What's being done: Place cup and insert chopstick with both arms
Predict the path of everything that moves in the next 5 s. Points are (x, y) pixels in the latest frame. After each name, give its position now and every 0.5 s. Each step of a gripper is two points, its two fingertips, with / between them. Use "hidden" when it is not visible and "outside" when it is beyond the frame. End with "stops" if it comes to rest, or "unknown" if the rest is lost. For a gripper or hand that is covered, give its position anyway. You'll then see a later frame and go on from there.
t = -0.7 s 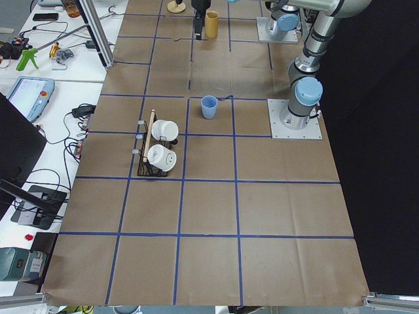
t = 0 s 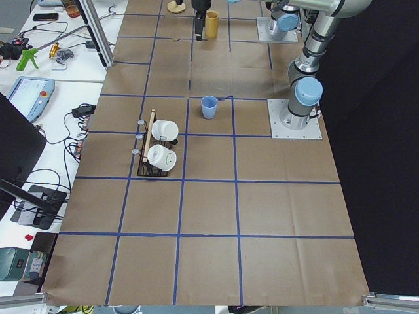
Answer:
light blue cup: (209, 107) (209, 107) (209, 107) (208, 106) (206, 103) (204, 99) (199, 82) (194, 61) (192, 58) stops
right gripper: (199, 41)/(199, 37) (203, 58)/(203, 55) (207, 76)/(206, 72) (209, 89)/(208, 85) (207, 90)/(206, 87) (205, 91)/(204, 88) (200, 75)/(200, 72) (194, 53)/(194, 50) (193, 49)/(193, 47) (193, 47)/(193, 44) (194, 44)/(194, 41)

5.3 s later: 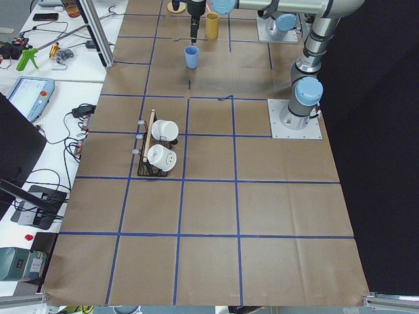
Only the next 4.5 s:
pink chopstick: (206, 2) (199, 13) (193, 24) (188, 33) (187, 37) (186, 42) (185, 45) stops
left gripper: outside outside outside (182, 15)/(182, 14) (180, 20)/(180, 19) (179, 26)/(179, 23) (178, 28)/(178, 25) (181, 21)/(181, 19) (184, 15)/(184, 12) (186, 12)/(186, 9)
right gripper: (194, 43)/(194, 39) (197, 43)/(197, 40) (200, 44)/(200, 41) (202, 45)/(202, 41) stops

